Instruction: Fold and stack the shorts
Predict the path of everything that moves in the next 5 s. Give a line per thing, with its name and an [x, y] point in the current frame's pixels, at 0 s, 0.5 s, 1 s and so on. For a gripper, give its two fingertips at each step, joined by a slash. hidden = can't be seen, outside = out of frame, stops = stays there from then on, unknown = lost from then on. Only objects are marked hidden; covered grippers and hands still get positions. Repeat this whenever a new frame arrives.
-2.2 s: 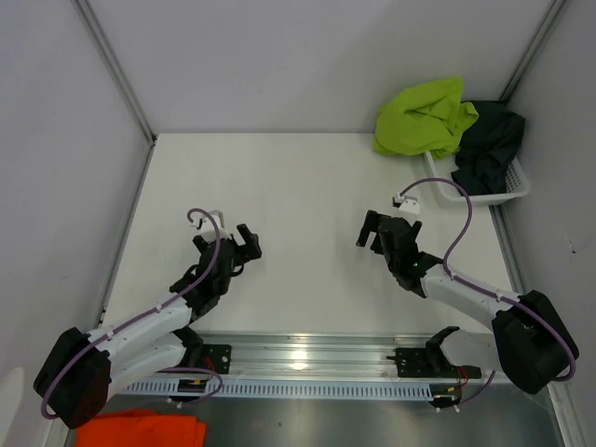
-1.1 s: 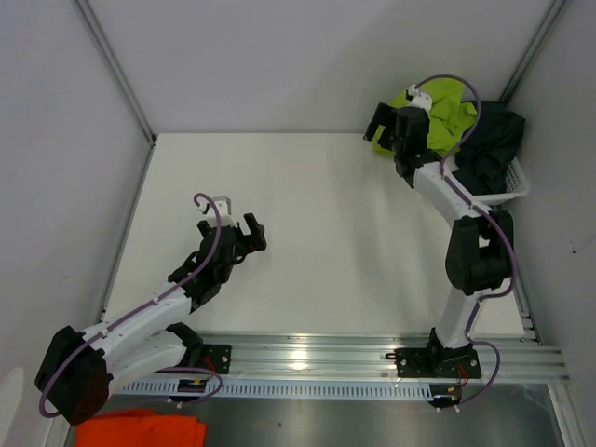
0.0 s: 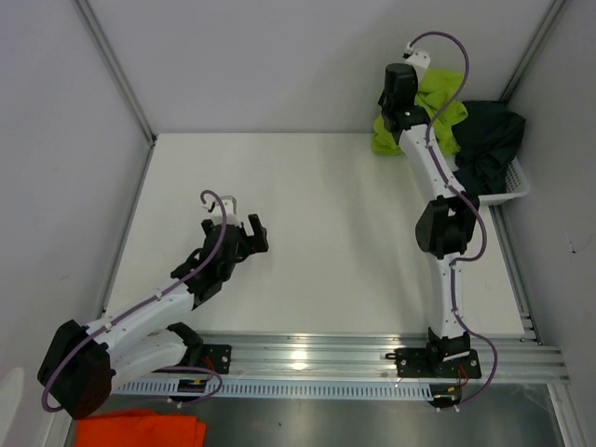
lime green shorts: [422, 115] [329, 157] [329, 219] [343, 244] [343, 242] [343, 242] [342, 242] [339, 239] [330, 232] [328, 229] [325, 228]
dark teal shorts: [488, 145] hidden [472, 153] stops
robot's left gripper: [233, 232]/[264, 229] [220, 228]/[250, 222] [199, 233]/[228, 222] [213, 236]/[243, 228] [258, 235]/[285, 239] [279, 242]/[301, 248] [282, 242]/[305, 246] [288, 237]/[288, 237] [280, 233]/[280, 233] stops
robot's right gripper: [393, 93]/[393, 93] [363, 98]/[363, 98] [342, 153]/[360, 153] [351, 225]/[379, 227] [328, 280]/[353, 274] [322, 291]/[347, 284] [325, 290]/[350, 285] [317, 305]/[336, 298] [295, 308]/[313, 301] [284, 300]/[301, 295] [295, 282]/[298, 282]

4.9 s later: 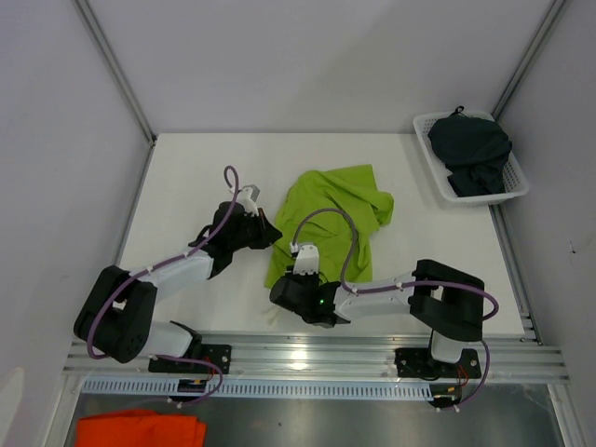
lime green shorts: [327, 226] [311, 239] [296, 251] [197, 231] [191, 247] [287, 238] [321, 227] [330, 226] [331, 228] [330, 230] [315, 235]
robot's left gripper: [280, 234]/[280, 234] [278, 225]/[278, 225] [232, 149]/[232, 149] [87, 157]/[87, 157] [196, 100]/[196, 100] [296, 125]/[316, 113] [261, 113]/[290, 102] [251, 196]/[279, 188] [250, 207]/[277, 199] [269, 204]/[282, 198] [278, 177]/[278, 177]
robot's right gripper: [294, 283]/[299, 283] [309, 296]/[309, 296] [312, 300]/[312, 300] [220, 355]/[220, 355] [306, 242]/[306, 242] [389, 220]/[389, 220] [386, 242]/[406, 245] [381, 241]/[400, 244] [370, 246]/[388, 249] [348, 272]/[364, 273] [334, 266]/[347, 267]

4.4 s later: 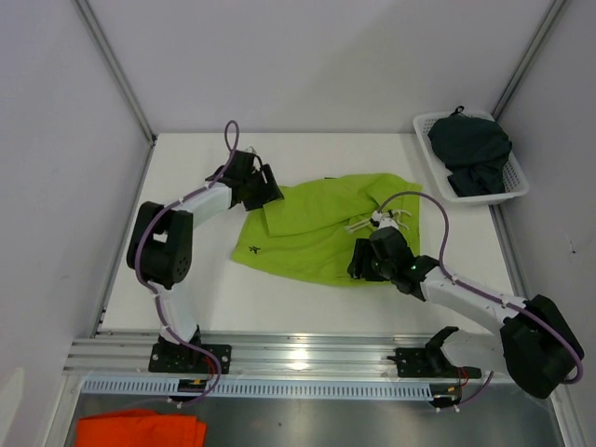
lime green shorts: [332, 229] [317, 235] [302, 240] [291, 247] [294, 253] [295, 253] [298, 249] [308, 238] [307, 238] [306, 237] [307, 229]
robot's left gripper: [265, 205]/[282, 197] [279, 185]/[279, 185] [280, 120]/[280, 120] [259, 151]/[259, 151] [231, 162]/[253, 146] [229, 197]/[252, 182] [233, 233]/[257, 220] [234, 242]/[259, 230] [234, 270]/[260, 260] [236, 286]/[261, 274] [246, 276]/[270, 262]
robot's right gripper: [349, 269]/[365, 270] [336, 268]/[351, 269] [317, 281]/[329, 280] [318, 314]/[332, 311] [332, 270]/[353, 271] [375, 227]/[384, 231] [375, 196]/[382, 199] [381, 158]/[397, 167] [389, 233]/[414, 252] [395, 262]/[411, 278] [397, 261]/[398, 262]

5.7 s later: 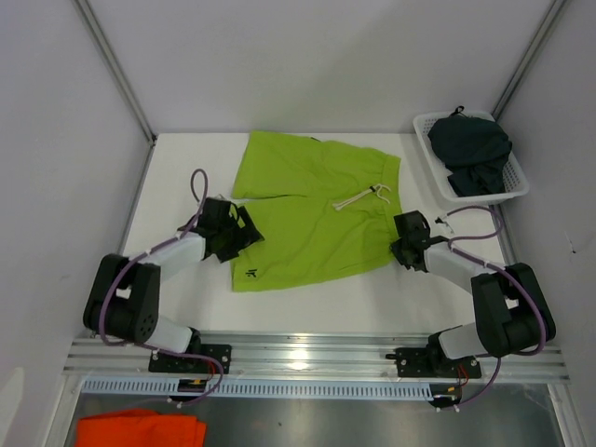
lime green shorts: [313, 211] [313, 211] [313, 211] [313, 213] [317, 219] [318, 216] [315, 206] [316, 199] [310, 203] [304, 206] [305, 216]
robot's left gripper: [239, 253]/[262, 238] [227, 276]/[250, 261] [224, 301]/[247, 285] [242, 285]/[242, 285] [233, 283]/[233, 283] [226, 241]/[226, 241] [222, 190]/[222, 190] [233, 155]/[233, 155] [226, 146]/[226, 146] [206, 186]/[206, 186] [218, 169]/[218, 169]
robot's right gripper: [398, 252]/[398, 252] [399, 252]/[399, 252] [400, 251]/[400, 251] [397, 252]/[397, 252] [401, 269]/[401, 269] [407, 278]/[407, 278] [407, 233]/[407, 233] [407, 202]/[407, 202] [398, 199]/[398, 199] [397, 243]/[397, 243] [406, 234]/[406, 234]

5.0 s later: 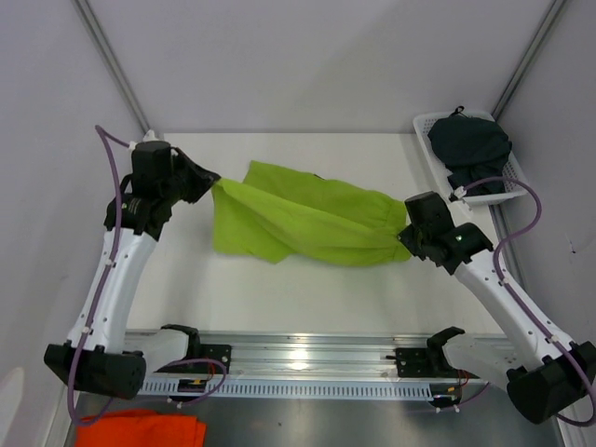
lime green shorts: [304, 217] [310, 203] [317, 200] [322, 197] [322, 197] [322, 197] [322, 199] [321, 200] [308, 207] [283, 219] [267, 226]
robot's left gripper: [216, 176]/[216, 176] [226, 150]/[226, 150] [240, 149]/[240, 149] [226, 166]/[244, 144] [228, 161]/[249, 140] [247, 182]/[268, 165] [260, 201]/[284, 186] [259, 203]/[283, 190] [257, 217]/[281, 204] [221, 227]/[242, 209] [201, 221]/[223, 203]
robot's right gripper: [405, 238]/[405, 238] [406, 206]/[406, 206] [404, 186]/[404, 186] [396, 162]/[412, 180] [402, 159]/[404, 161] [393, 168]/[393, 168] [389, 167]/[389, 167] [388, 161]/[388, 161] [375, 182]/[375, 182] [351, 203]/[351, 203] [325, 205]/[342, 212]

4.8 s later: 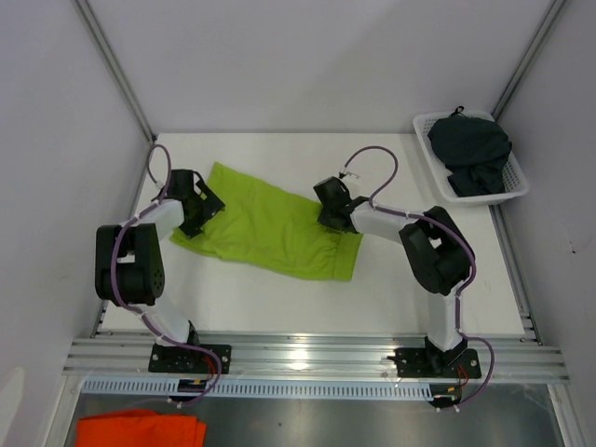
lime green shorts: [267, 226] [267, 226] [267, 226] [267, 226] [267, 226] [267, 225] [270, 223] [271, 223] [283, 228] [297, 232] [302, 233]
robot's left gripper: [202, 229]/[222, 210] [230, 201]/[256, 187] [312, 218]/[338, 215] [326, 229]/[335, 228] [324, 238]/[329, 237] [326, 238]/[330, 237] [329, 237]/[333, 237] [323, 241]/[327, 241] [307, 218]/[310, 217] [313, 231]/[315, 230] [326, 231]/[328, 231]
robot's right gripper: [326, 218]/[331, 220] [346, 205]/[364, 215] [355, 230]/[375, 241] [347, 235]/[363, 246] [344, 232]/[358, 243] [338, 239]/[352, 251] [339, 244]/[347, 253] [347, 249]/[347, 249] [370, 259]/[370, 259] [373, 256]/[373, 256] [368, 227]/[368, 227]

